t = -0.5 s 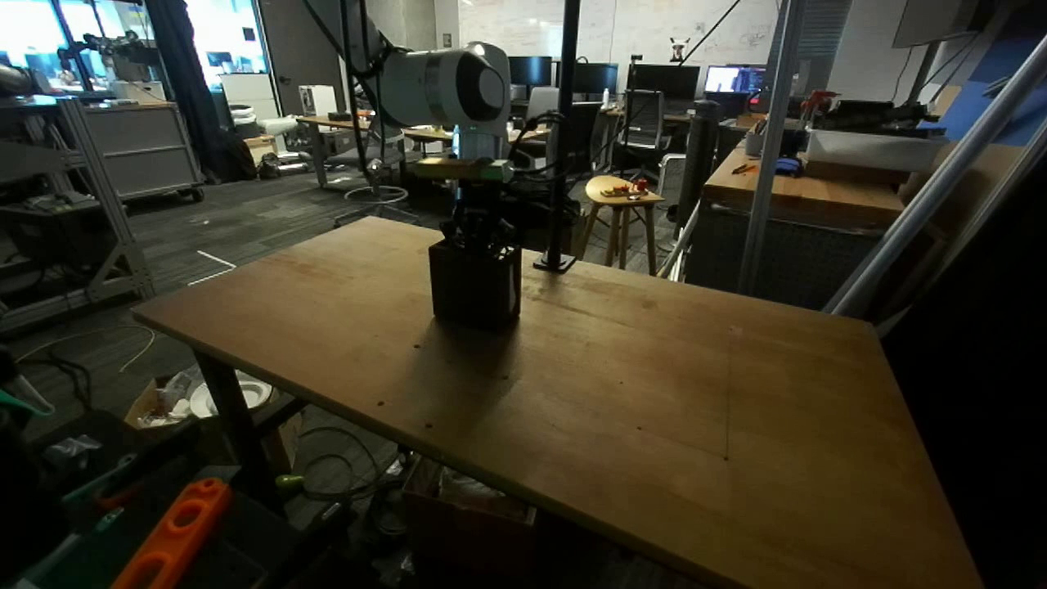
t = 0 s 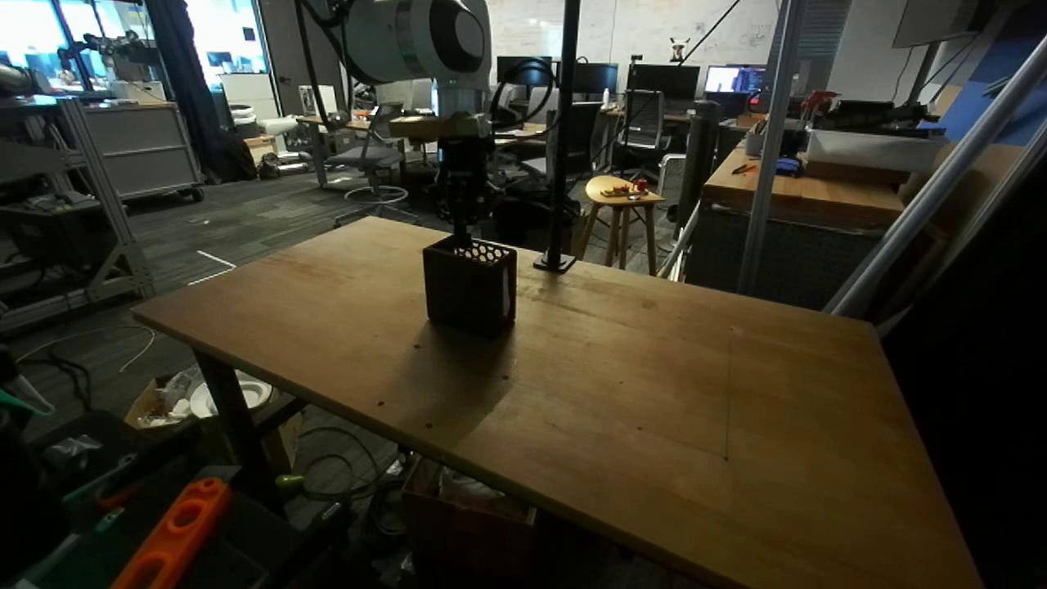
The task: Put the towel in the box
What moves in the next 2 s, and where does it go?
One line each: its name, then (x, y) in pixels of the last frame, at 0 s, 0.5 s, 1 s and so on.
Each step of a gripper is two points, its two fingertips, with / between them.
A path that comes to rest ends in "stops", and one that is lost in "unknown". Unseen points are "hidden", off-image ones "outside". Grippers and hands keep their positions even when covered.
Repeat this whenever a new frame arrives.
gripper: (467, 251)/(461, 251) (467, 203)/(461, 203) (446, 179)/(440, 178) (413, 162)/(407, 160) (397, 166)/(381, 161)

